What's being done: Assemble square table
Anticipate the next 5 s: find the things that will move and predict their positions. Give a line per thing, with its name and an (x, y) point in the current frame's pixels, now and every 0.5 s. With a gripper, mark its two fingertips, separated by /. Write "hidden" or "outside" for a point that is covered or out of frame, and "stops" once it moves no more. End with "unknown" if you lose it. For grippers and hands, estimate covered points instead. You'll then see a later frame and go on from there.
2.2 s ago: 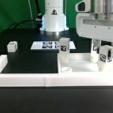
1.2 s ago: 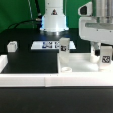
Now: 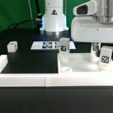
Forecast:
gripper: (102, 57)/(112, 58) (107, 56)/(111, 59) (107, 56)/(111, 60) (96, 59)/outside (97, 58)/outside (100, 59)/outside (103, 57)/(110, 60) (106, 58)/(108, 62) (100, 57)/outside (95, 59)/outside (95, 59)/outside

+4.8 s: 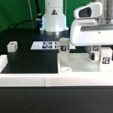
white square tabletop: (86, 66) (86, 66) (86, 66) (86, 66) (78, 63) (76, 63) stops
white table leg: (106, 60) (106, 60) (105, 60) (105, 60) (97, 59) (94, 59) stops
white table leg: (64, 49) (64, 49) (64, 49) (64, 49) (64, 44) (64, 45) (64, 46) stops
gripper: (95, 59)/outside (101, 59)/(112, 60) (104, 58)/(109, 61) (105, 58)/(107, 61) (98, 57)/(95, 61) (97, 57)/(93, 62) (99, 56)/(92, 64) (99, 56)/(92, 64) (96, 54)/(92, 61) (85, 43)/(87, 46) (75, 44)/(86, 45)

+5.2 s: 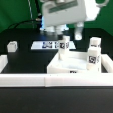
white table leg: (12, 46) (12, 46) (12, 46) (12, 46) (12, 46) (12, 46) (12, 46) (12, 46) (13, 46) (14, 46) (15, 46)
gripper: (63, 40)/(77, 40) (26, 38)/(44, 37) (24, 38)/(42, 38) (0, 42)/(17, 42) (3, 44)/(19, 42) (1, 47)/(17, 43) (1, 48)/(17, 45) (0, 49)/(16, 47) (7, 47)/(22, 46) (11, 47)/(18, 47) (11, 47)/(18, 47)

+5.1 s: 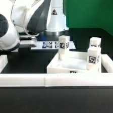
white table leg: (15, 46) (13, 38) (15, 34) (38, 26) (39, 29) (45, 34) (51, 38) (57, 43) (58, 47) (58, 50) (58, 51)
gripper: (11, 47)/(18, 47) (9, 32)/(16, 32) (11, 35)/(18, 35) (34, 24)/(43, 24) (35, 27)/(44, 27) (56, 30)/(67, 30) (48, 32)/(58, 32) (51, 39)/(61, 39) (55, 43)/(65, 43) (55, 46)/(64, 46) (54, 47)/(63, 47)

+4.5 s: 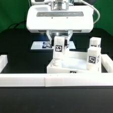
white square tabletop: (76, 64) (76, 63) (76, 63) (76, 63) (76, 63) (76, 63) (76, 63) (77, 63) (81, 63) (84, 64) (85, 65)
white table leg: (94, 59) (94, 58) (94, 58) (94, 58) (94, 58) (94, 58) (94, 58) (95, 57) (101, 57) (104, 58) (105, 59)
white table leg: (58, 50) (58, 51) (58, 53) (58, 53) (58, 53) (58, 53) (58, 53) (58, 53) (62, 54) (66, 56) (67, 57)
gripper: (55, 46)/(64, 46) (54, 47)/(63, 47) (54, 50)/(63, 50) (49, 50)/(68, 50) (48, 50)/(69, 50) (44, 50)/(65, 49) (46, 53)/(68, 51) (52, 52)/(62, 51) (58, 53)/(66, 55) (60, 53)/(62, 55) (62, 53)/(64, 57)

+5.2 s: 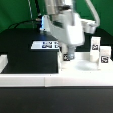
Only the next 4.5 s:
gripper: (64, 53)/(72, 58) (61, 56)/(78, 58) (60, 57)/(77, 56) (65, 57)/(73, 58) (68, 57)/(69, 61) (66, 58)/(80, 61) (59, 58)/(79, 58) (60, 58)/(78, 58) (64, 57)/(72, 59) (68, 58)/(70, 62)

